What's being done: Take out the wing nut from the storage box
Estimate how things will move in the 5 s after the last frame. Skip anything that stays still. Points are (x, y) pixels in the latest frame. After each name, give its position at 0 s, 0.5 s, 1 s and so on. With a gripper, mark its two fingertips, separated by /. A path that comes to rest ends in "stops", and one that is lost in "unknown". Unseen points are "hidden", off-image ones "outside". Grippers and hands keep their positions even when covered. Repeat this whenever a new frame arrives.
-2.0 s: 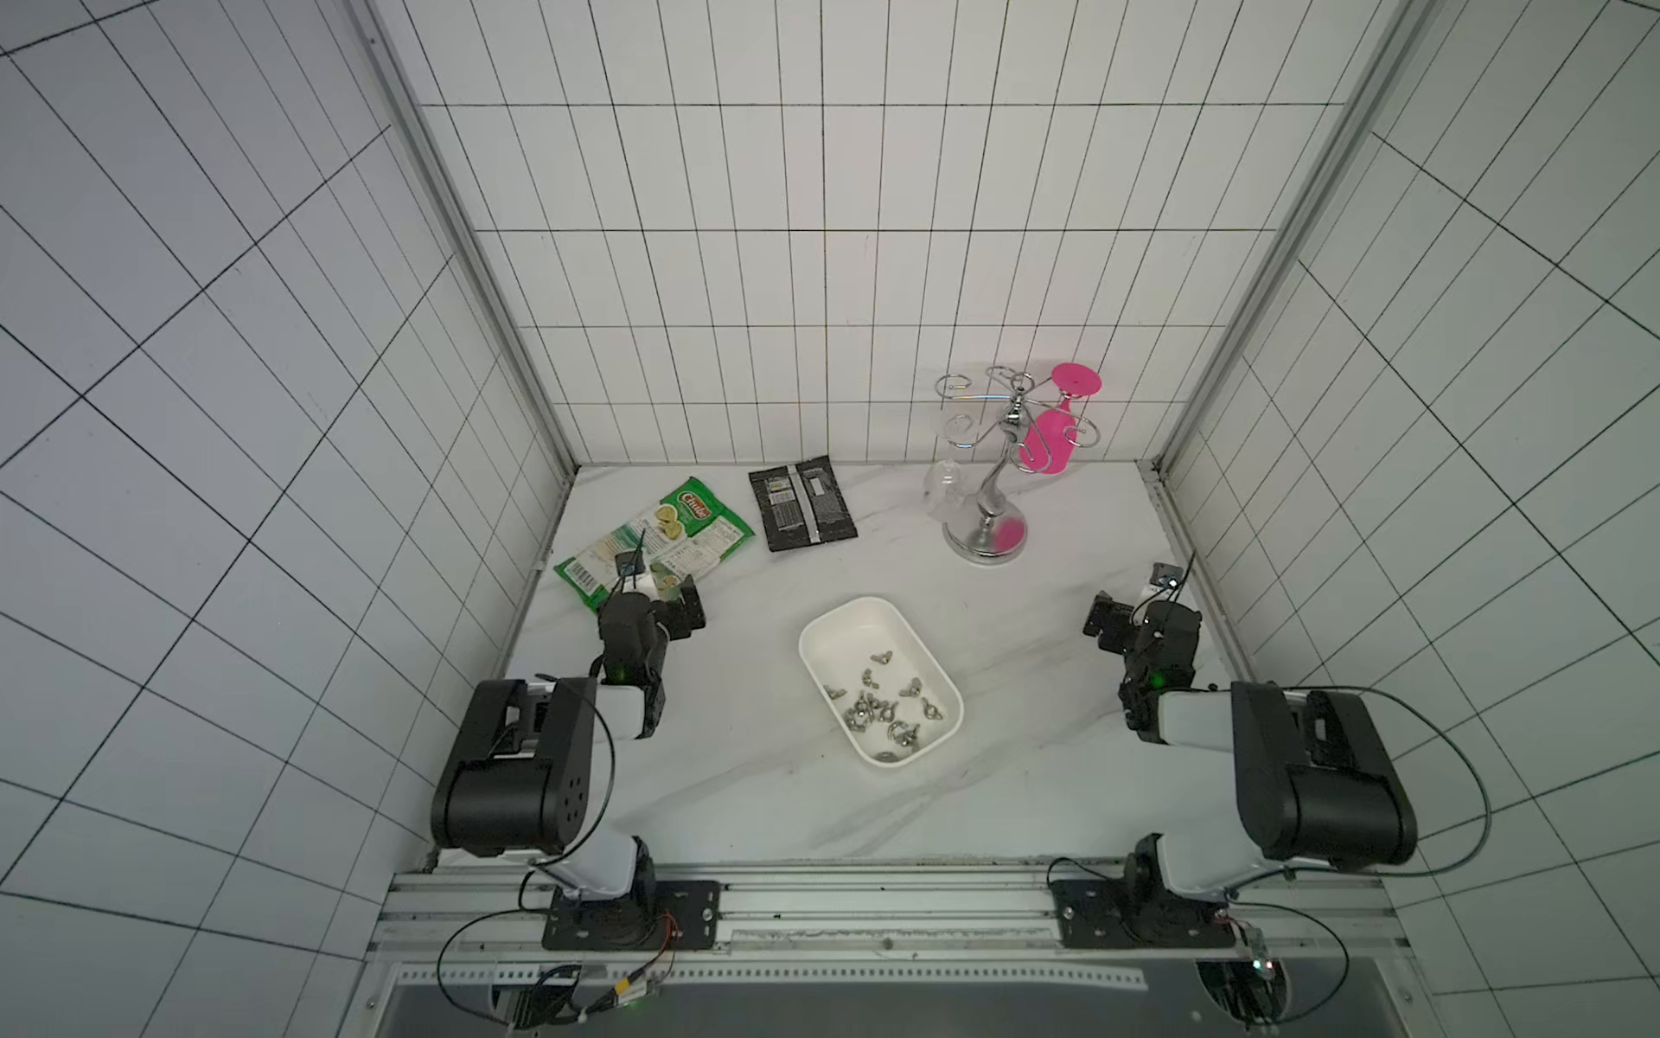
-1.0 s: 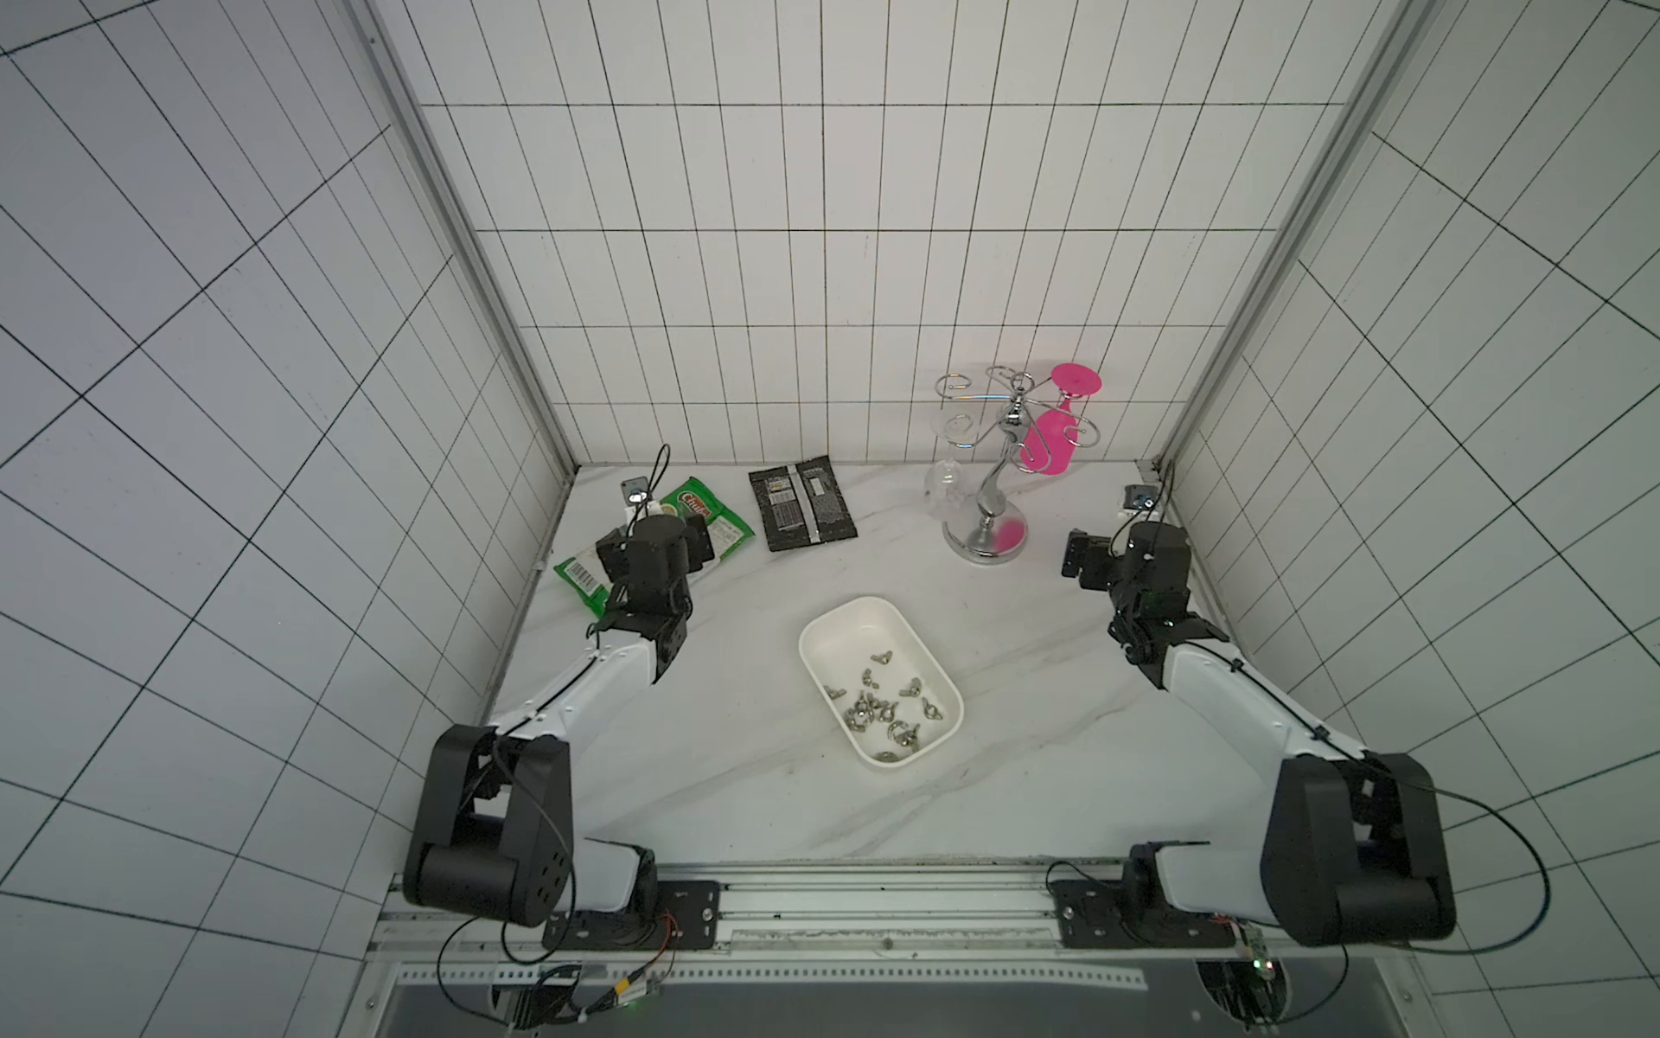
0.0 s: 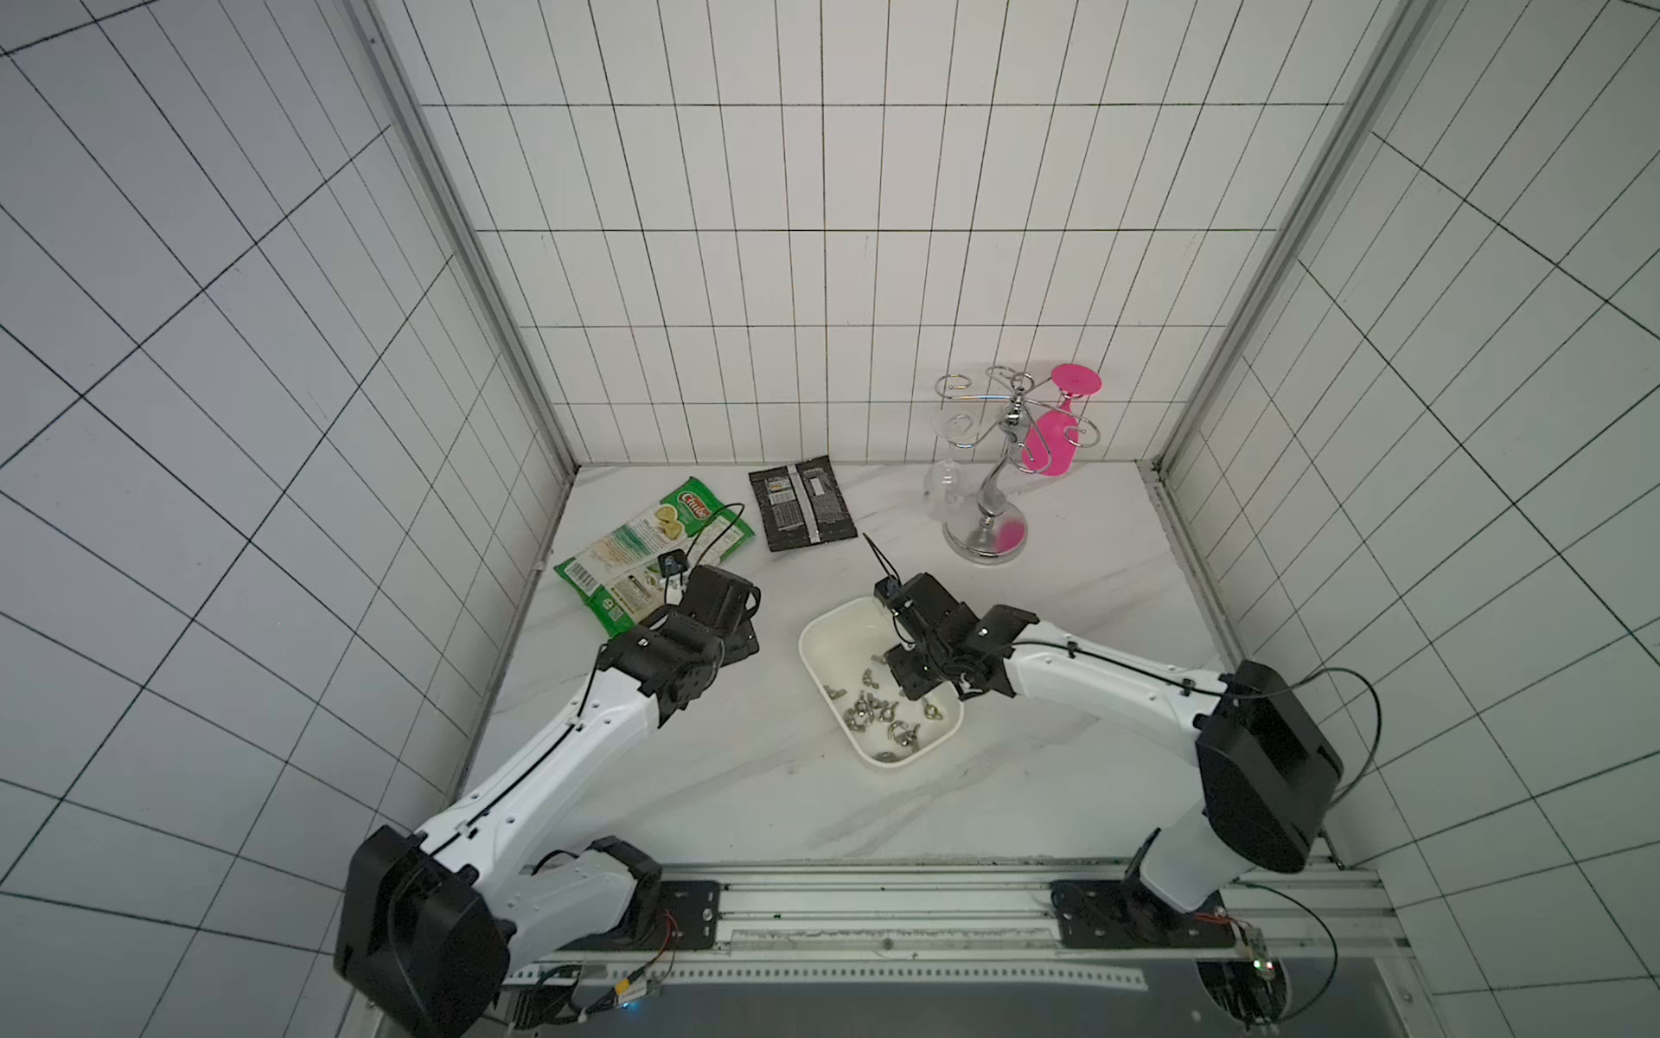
robot's right gripper: (893, 669)/(917, 654) (876, 671)/(894, 655) (871, 657)/(889, 641) (872, 661)/(889, 647) (881, 668)/(897, 654) (888, 668)/(896, 661) (898, 629)/(905, 624) (985, 619)/(992, 618) (985, 622)/(991, 622) (975, 622)/(988, 621) (971, 613)/(988, 611)

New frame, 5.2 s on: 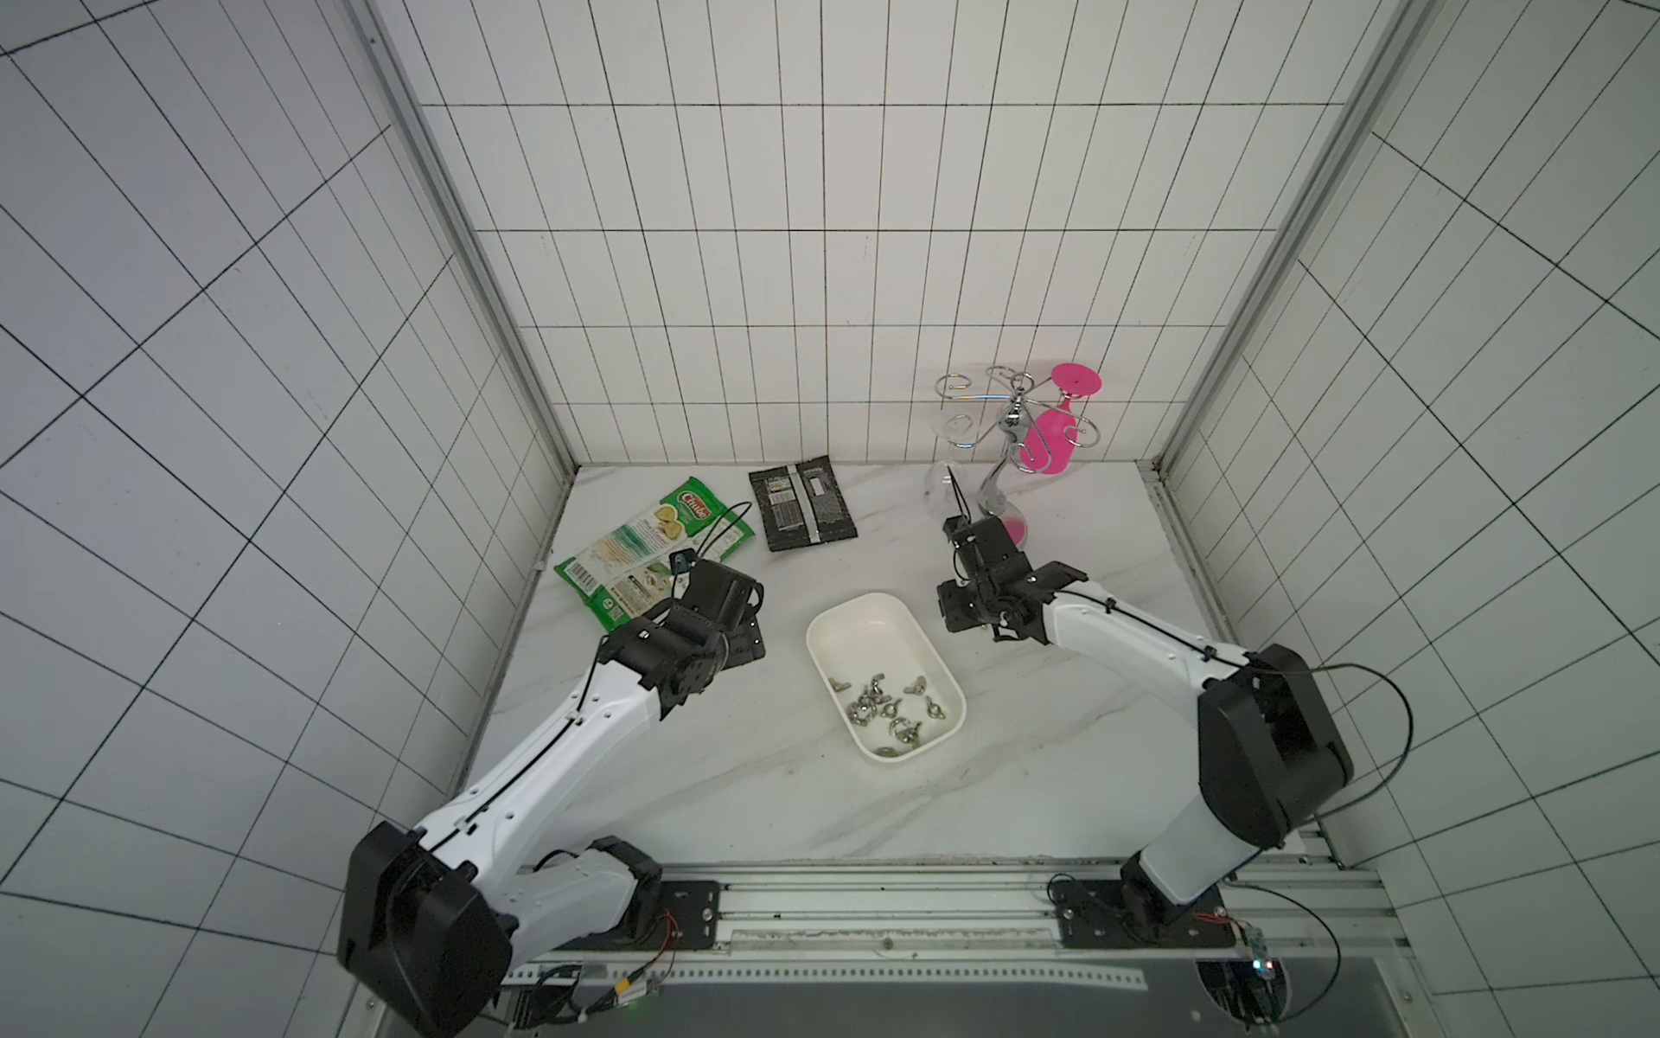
robot's right gripper: (945, 603)/(963, 599) (880, 643)/(896, 635) (868, 663)/(884, 660) (863, 675)/(879, 673) (863, 678)/(875, 677) (864, 676)/(870, 676) (873, 664)/(888, 661) (870, 688)/(888, 680) (870, 687)/(879, 682) (876, 661)/(880, 659) (954, 609)/(958, 609)

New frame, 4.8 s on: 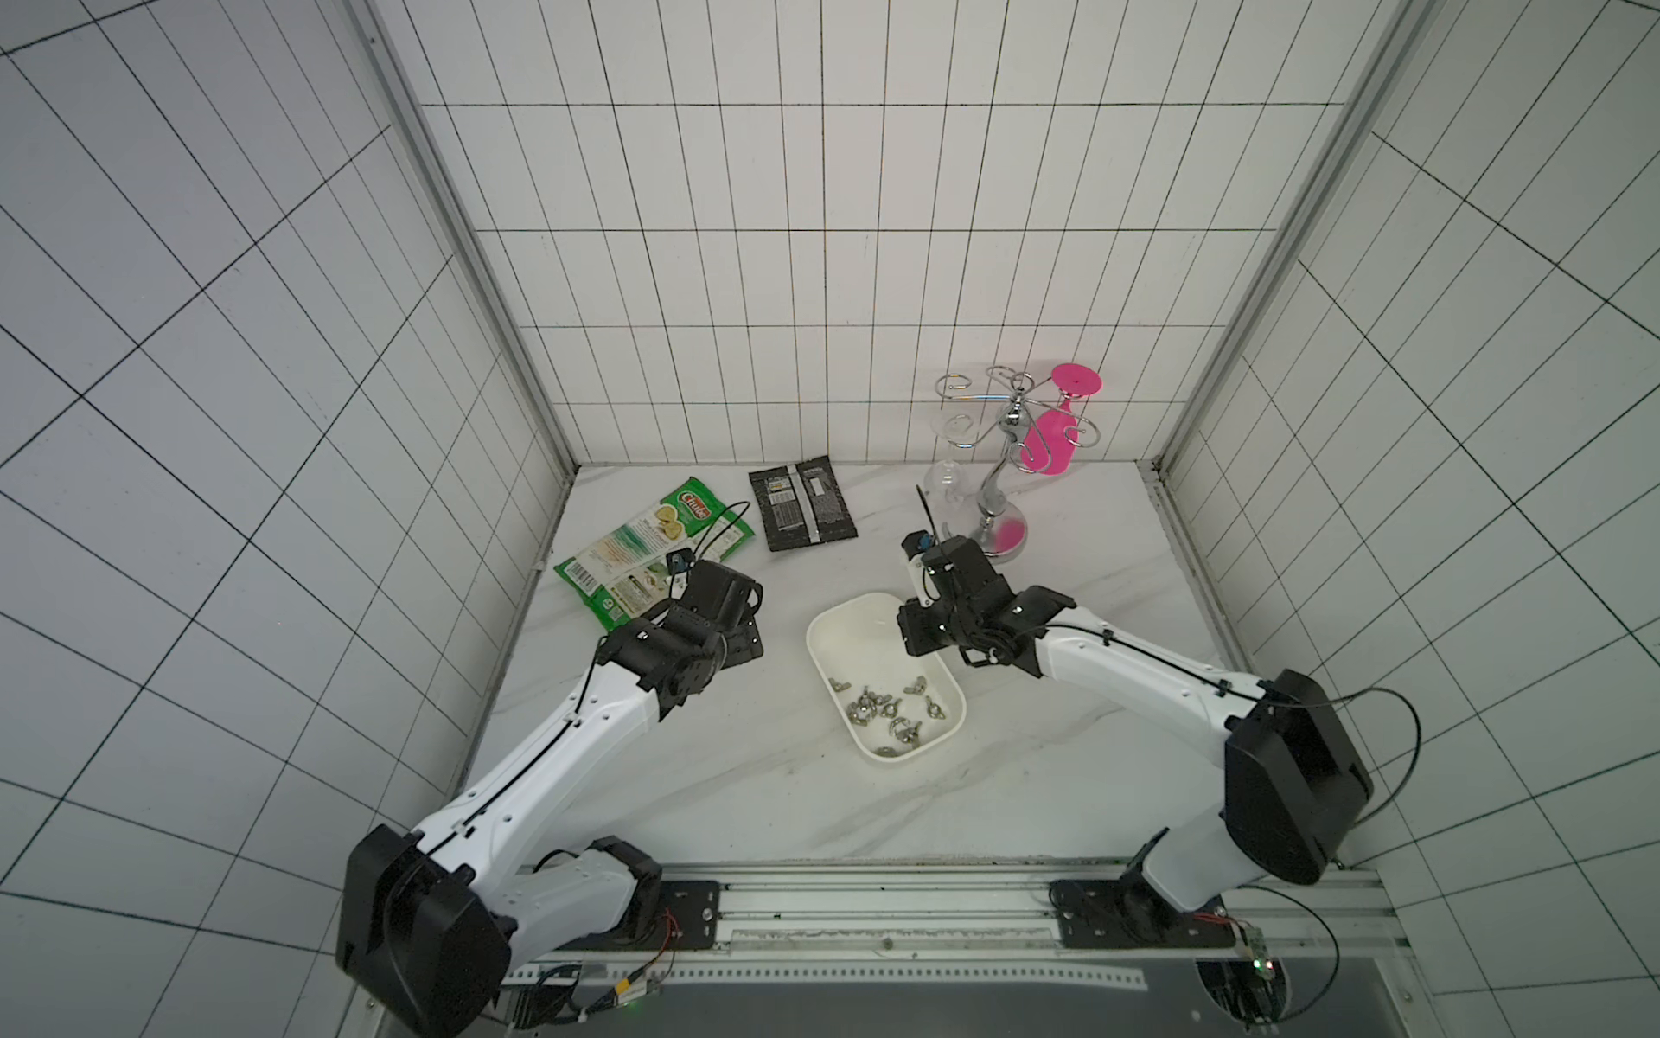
robot's right gripper: (902, 619)/(906, 618) (965, 616)/(969, 616) (956, 616)/(961, 616) (958, 616)/(972, 616) (903, 626)/(921, 620) (859, 689)/(878, 681) (856, 692)/(869, 687) (863, 683)/(869, 681) (916, 604)/(921, 603) (1001, 609)/(1006, 610) (1006, 605)/(1011, 606)

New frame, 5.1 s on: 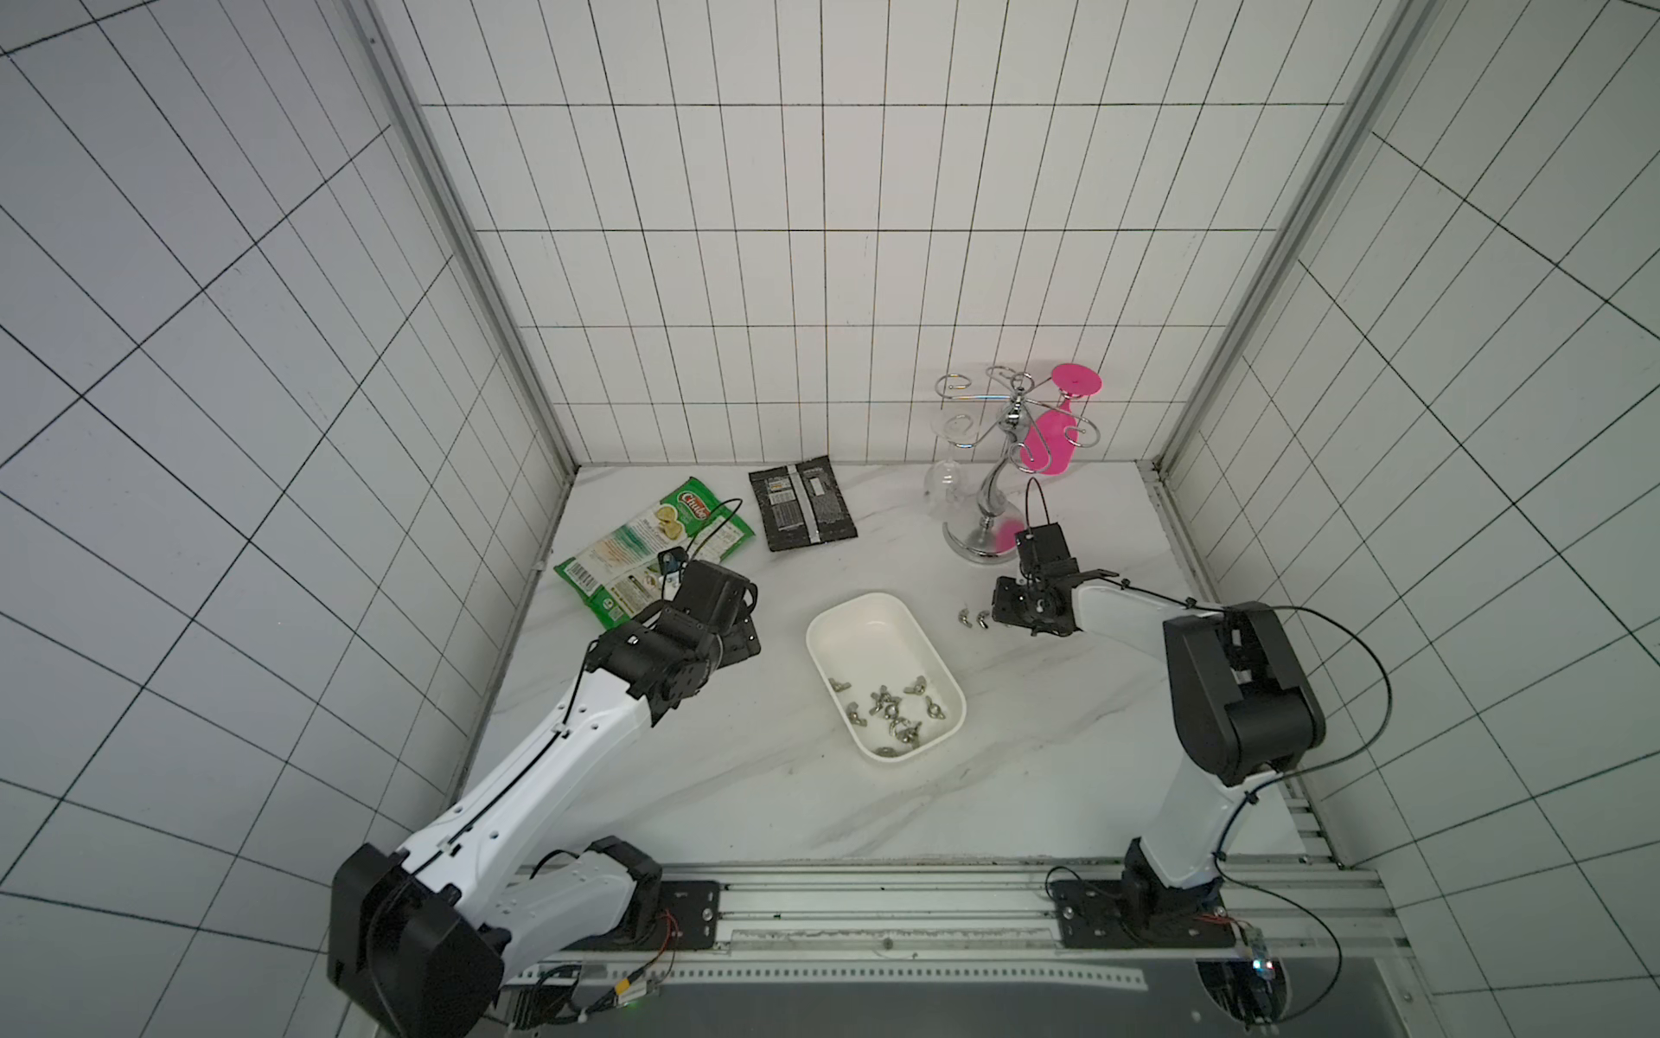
robot's right gripper: (1006, 606)/(1011, 607) (1000, 606)/(1013, 609) (962, 590)/(982, 590) (906, 643)/(923, 641) (894, 669)/(911, 669) (904, 669)/(922, 671) (908, 677)/(926, 680) (904, 681)/(921, 683) (905, 677)/(914, 679) (900, 662)/(913, 663) (902, 680)/(913, 680)

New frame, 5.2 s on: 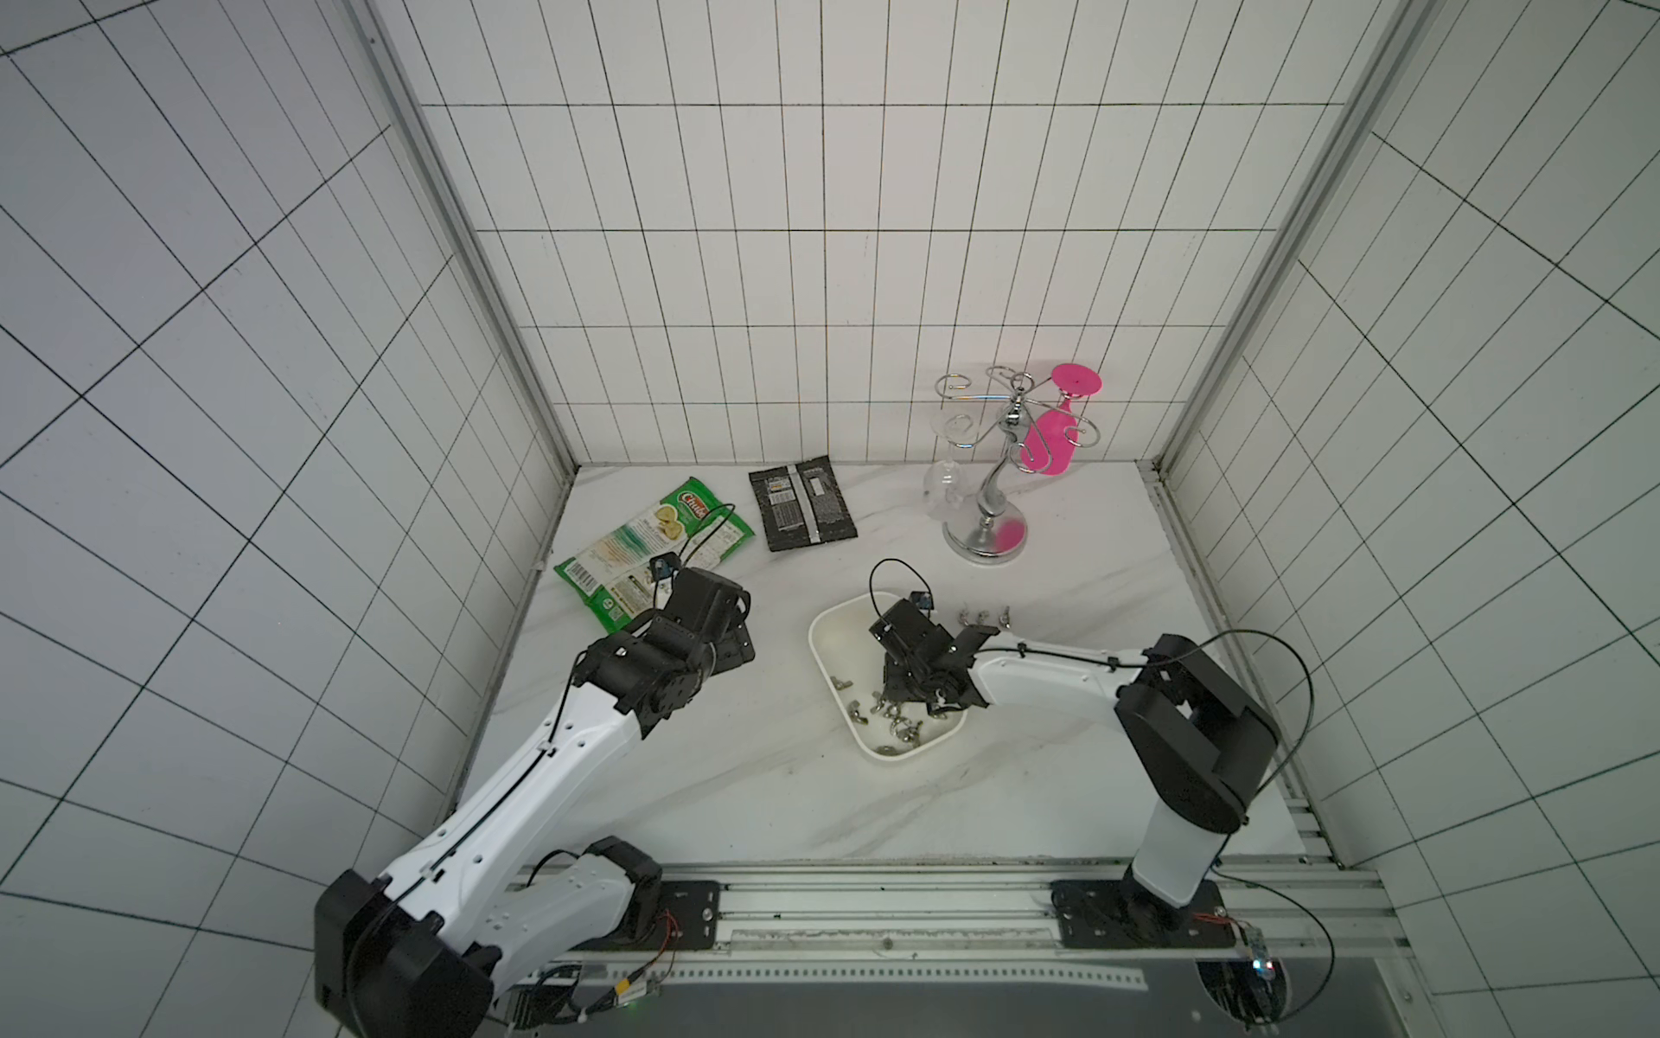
robot's right gripper: (901, 679)/(910, 680) (904, 672)/(909, 672) (941, 616)/(947, 617) (970, 629)/(975, 630) (966, 632)/(971, 632) (966, 627)/(973, 628) (967, 616)/(979, 618) (903, 625)/(916, 622) (891, 691)/(905, 686) stops

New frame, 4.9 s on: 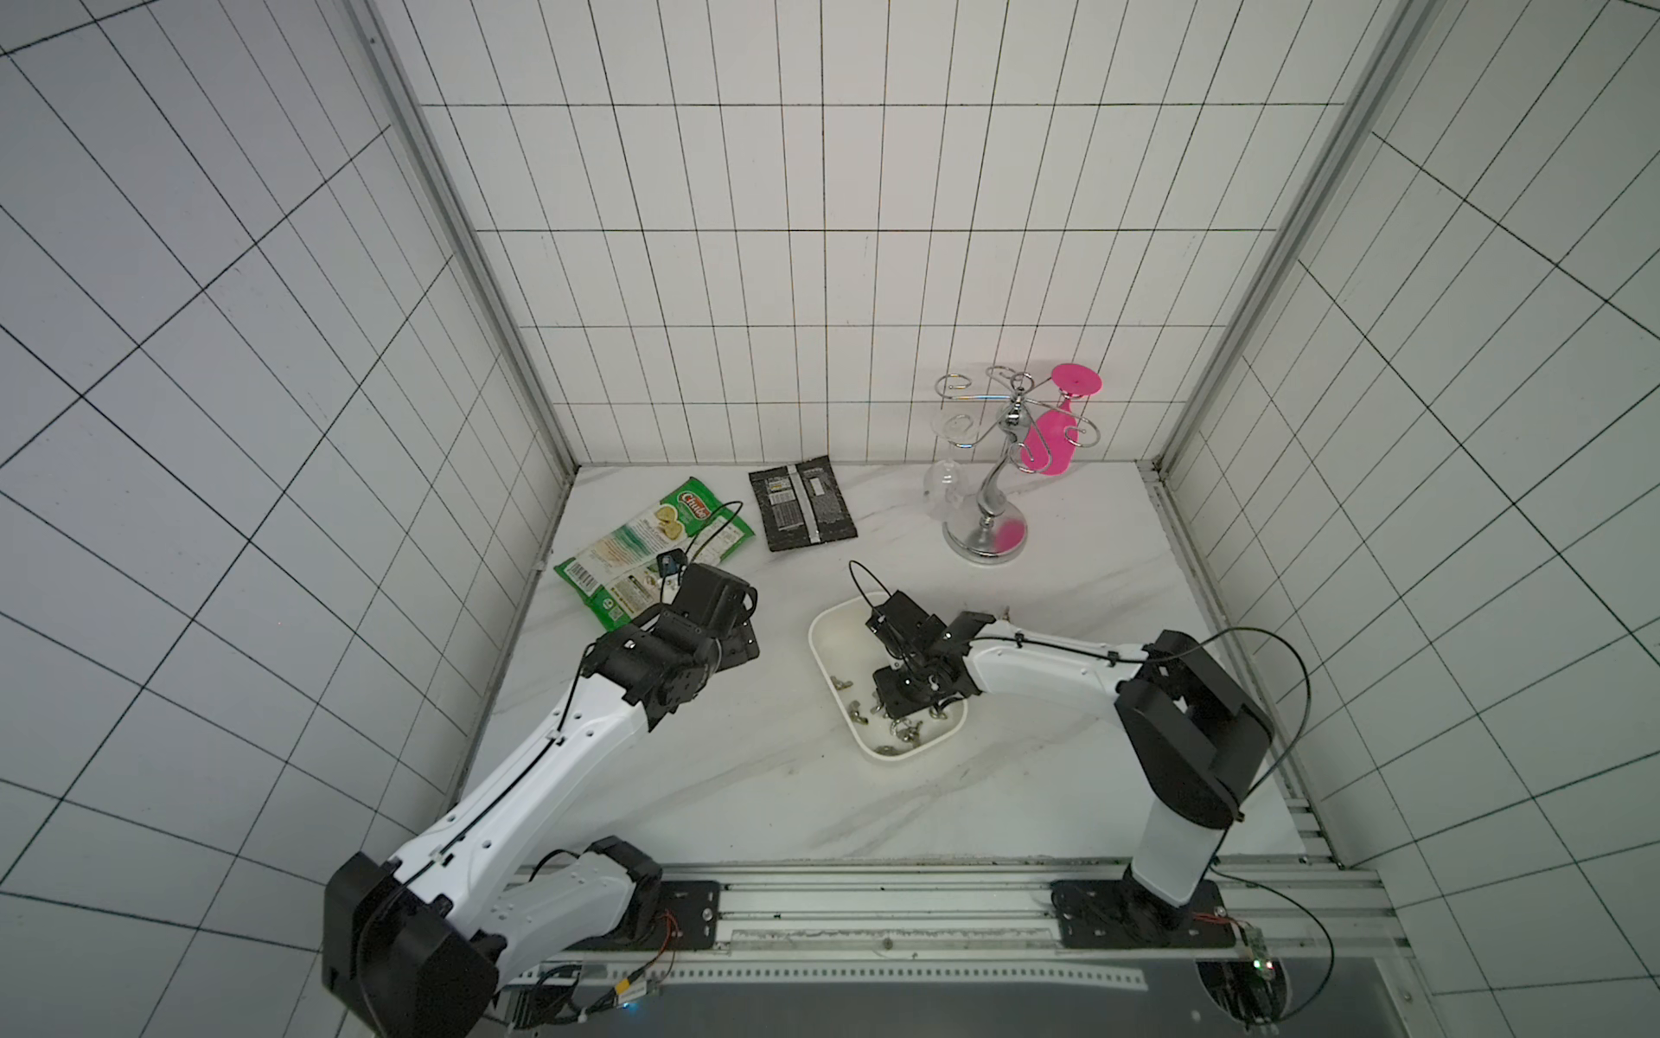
metal wing nut: (900, 727) hidden hidden (994, 644) (994, 645) (988, 641) (986, 641) hidden hidden hidden hidden
robot's right gripper: (892, 700)/(899, 697) (892, 679)/(896, 677) (910, 641)/(914, 640) (992, 620)/(995, 620) (991, 630)/(995, 630) (983, 621)/(988, 622) (979, 625)/(990, 625) (974, 604)/(988, 605) (896, 659)/(910, 654) (884, 686)/(898, 679) (882, 690)/(896, 684)

